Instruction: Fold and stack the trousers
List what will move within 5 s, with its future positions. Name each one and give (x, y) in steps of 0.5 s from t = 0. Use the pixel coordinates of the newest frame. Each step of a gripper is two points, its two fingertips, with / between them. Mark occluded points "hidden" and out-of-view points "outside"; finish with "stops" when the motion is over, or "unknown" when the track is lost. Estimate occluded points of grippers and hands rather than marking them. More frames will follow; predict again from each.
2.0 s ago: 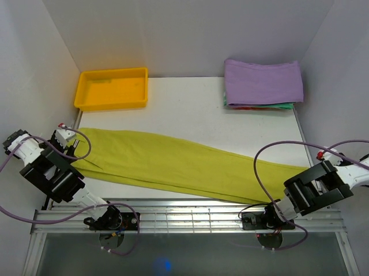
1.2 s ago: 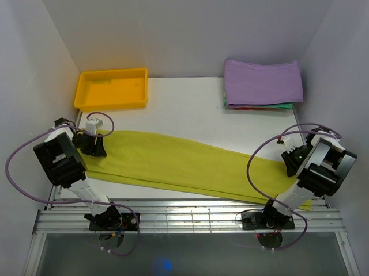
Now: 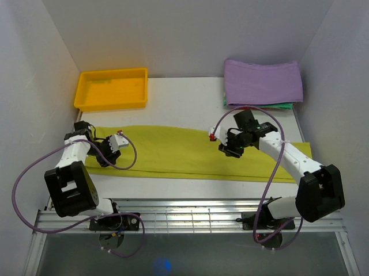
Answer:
robot's left gripper: (113, 154)/(116, 163) (94, 154)/(100, 162) (96, 155)/(101, 164) (89, 154)/(95, 162) (84, 157)/(89, 164) (81, 157)/(85, 165) (78, 159)/(81, 167) (81, 162)/(81, 162) (73, 150)/(73, 150) (82, 168)/(82, 168) (74, 153)/(74, 153)
robot's right gripper: (227, 155)/(227, 150) (184, 170)/(184, 165) (185, 172)/(185, 167) (185, 175)/(184, 169) (185, 172)/(185, 172) (185, 169)/(185, 169) (185, 168)/(185, 168) (185, 166)/(185, 166) (181, 162)/(181, 162) (185, 179)/(185, 179) (180, 170)/(180, 170)

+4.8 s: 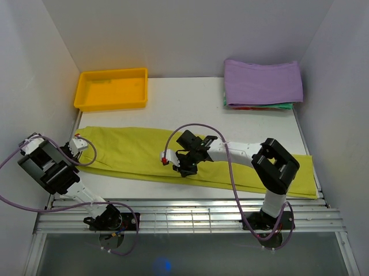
yellow-green trousers: (191, 160) (191, 163) (192, 165) (190, 163) (189, 163) (184, 154) (181, 149) stops
robot's left gripper: (79, 163)/(79, 163) (76, 158)/(76, 158) (80, 167)/(80, 167) (71, 144)/(81, 157) (131, 144)/(139, 157) (132, 142)/(145, 149) (130, 139)/(144, 145) stops
robot's right gripper: (183, 176)/(183, 176) (183, 178)/(183, 178) (181, 184)/(181, 184) (190, 175)/(190, 159) (244, 172)/(250, 164) (241, 156)/(247, 153) (285, 146)/(294, 145) (299, 165)/(305, 166) (298, 168)/(303, 169) (301, 166)/(301, 166) (305, 168)/(305, 168)

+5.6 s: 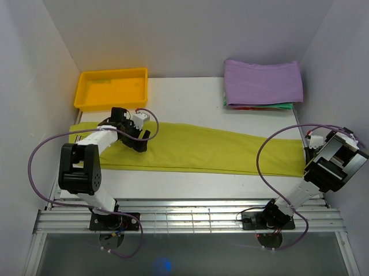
yellow-green trousers: (182, 148) (182, 148) (182, 148) (182, 148) (182, 149) (181, 154) (184, 156) (187, 157) (190, 157) stops
robot's left gripper: (133, 141)/(146, 149) (133, 157)/(134, 165) (135, 161)/(136, 169) (136, 161)/(136, 161) (135, 154)/(135, 154) (136, 177)/(136, 177) (137, 175)/(137, 178) (138, 123)/(144, 136) (134, 126)/(141, 132) stops
robot's right gripper: (306, 174)/(306, 174) (295, 163)/(312, 162) (289, 158)/(305, 156) (289, 158)/(305, 156) (288, 158)/(304, 157) (276, 156)/(288, 154) (258, 167)/(266, 165) (270, 162)/(278, 158) (221, 152)/(223, 144) (194, 177)/(194, 172) (197, 175)/(197, 175)

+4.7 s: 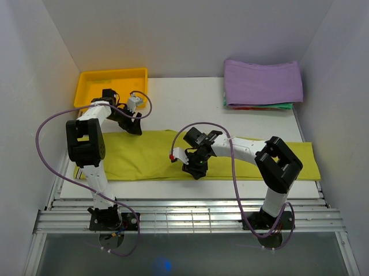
yellow-green trousers: (191, 157) (191, 157) (191, 158) (192, 160) (192, 160) (195, 167) (194, 169) stops
robot's left gripper: (134, 127)/(142, 133) (134, 129)/(142, 135) (134, 128)/(142, 135) (135, 128)/(141, 135) (138, 138)/(138, 138) (141, 157)/(141, 157) (138, 161)/(138, 161) (138, 159)/(138, 159) (138, 160)/(138, 160) (138, 152)/(139, 157) (140, 153)/(141, 161)
robot's right gripper: (196, 178)/(196, 173) (197, 174)/(197, 174) (198, 175)/(198, 175) (199, 185)/(199, 180) (196, 145)/(203, 132) (177, 127)/(185, 121) (167, 150)/(174, 147) (164, 151)/(174, 148) (154, 154)/(164, 152) (146, 151)/(151, 156) (147, 143)/(150, 151)

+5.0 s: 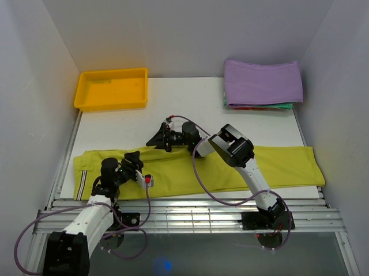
robot's left gripper: (140, 152)/(140, 160) (144, 166)/(144, 175) (144, 151)/(146, 160) (145, 134)/(150, 139) (145, 132)/(151, 135) (141, 136)/(147, 138) (152, 146)/(156, 148) (146, 156)/(152, 159) (148, 157)/(155, 160) (146, 151)/(154, 155) (143, 154)/(152, 158)
robot's right gripper: (146, 144)/(150, 151) (149, 135)/(152, 144) (157, 141)/(160, 143) (160, 148)/(164, 148) (161, 144)/(167, 140) (164, 162)/(166, 159) (165, 173)/(167, 168) (164, 173)/(165, 168) (163, 172)/(163, 168) stops

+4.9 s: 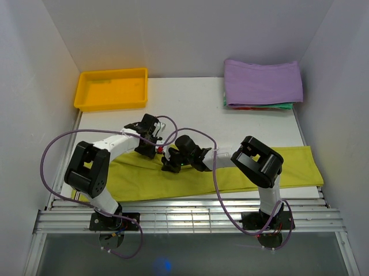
yellow-green trousers: (193, 172) (193, 172) (193, 172) (193, 172) (193, 172) (193, 171) (193, 170) (192, 169) (192, 167) (191, 166) (190, 164)
robot's left gripper: (143, 154)/(152, 157) (144, 154)/(150, 156) (145, 150)/(155, 152) (147, 153)/(147, 154) (149, 153)/(149, 153) (150, 149)/(150, 149) (149, 147)/(149, 147) (148, 145)/(148, 145) (148, 144)/(148, 144) (148, 143)/(148, 143) (146, 136)/(146, 136)
robot's right gripper: (162, 170)/(162, 169) (162, 169)/(162, 169) (162, 169)/(162, 169) (161, 171)/(162, 168) (172, 182)/(172, 180) (172, 183)/(175, 169) (169, 178)/(170, 175) (170, 168)/(170, 168) (172, 161)/(178, 147) (154, 176)/(154, 174) (158, 174)/(158, 174)

